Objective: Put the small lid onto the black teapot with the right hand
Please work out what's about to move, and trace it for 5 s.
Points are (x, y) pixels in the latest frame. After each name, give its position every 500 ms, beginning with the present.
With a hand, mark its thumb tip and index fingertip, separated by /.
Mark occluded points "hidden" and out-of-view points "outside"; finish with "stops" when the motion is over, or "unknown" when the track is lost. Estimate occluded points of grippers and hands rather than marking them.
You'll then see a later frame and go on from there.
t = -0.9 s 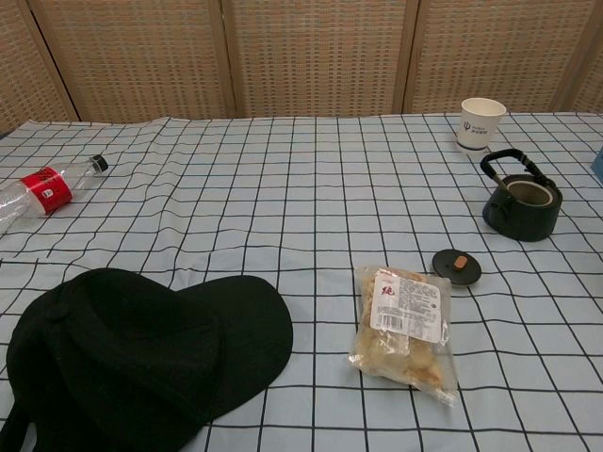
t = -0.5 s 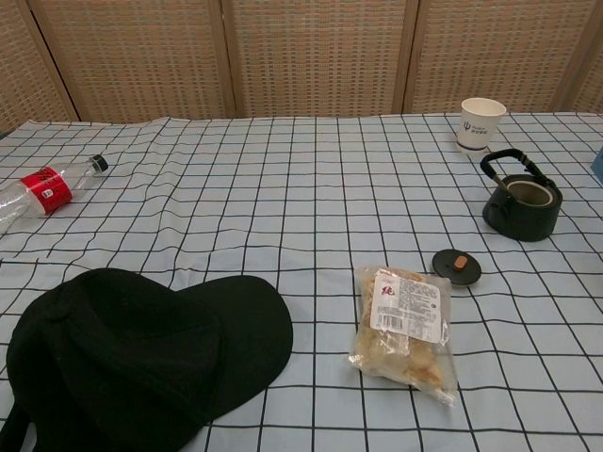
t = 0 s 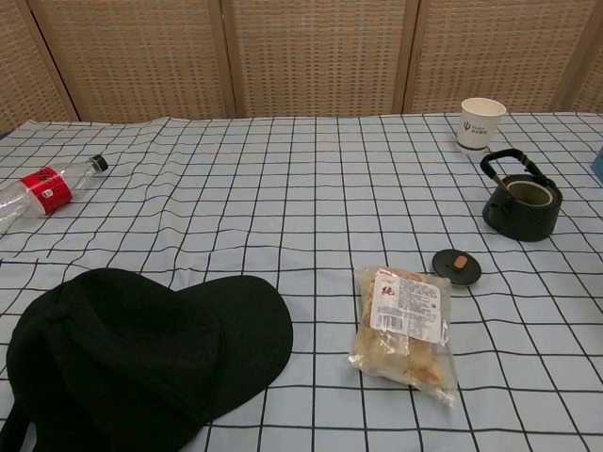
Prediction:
small black lid with wooden knob: (457, 267) (457, 267) (457, 267) (457, 267) (457, 267) (446, 263) (473, 212) (508, 180) (536, 180) (534, 184) (533, 189)
five-fingered robot hand: outside (502, 268)/(456, 195) (486, 279)/(447, 219) (489, 293)/(449, 240) (476, 286)/(441, 244) (465, 280)/(432, 244) (489, 230)/(463, 194) (522, 198)/(497, 162) (549, 196)/(526, 163) (546, 202)/(525, 165) (556, 208)/(528, 154)

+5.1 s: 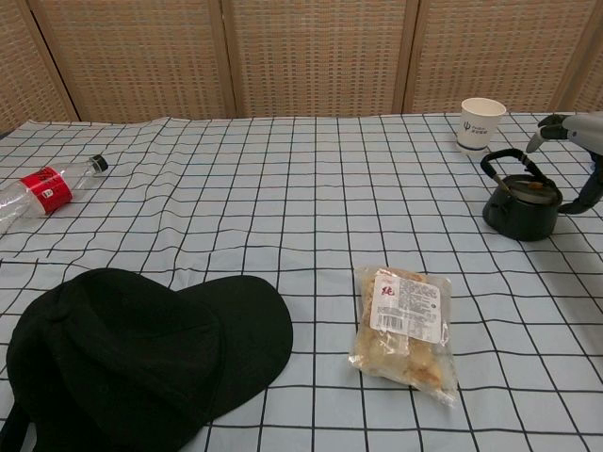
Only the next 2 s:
five-fingered robot hand: (559, 209)/(529, 152) (558, 196)/(534, 174) (556, 205)/(533, 191) (557, 207)/(530, 183) outside

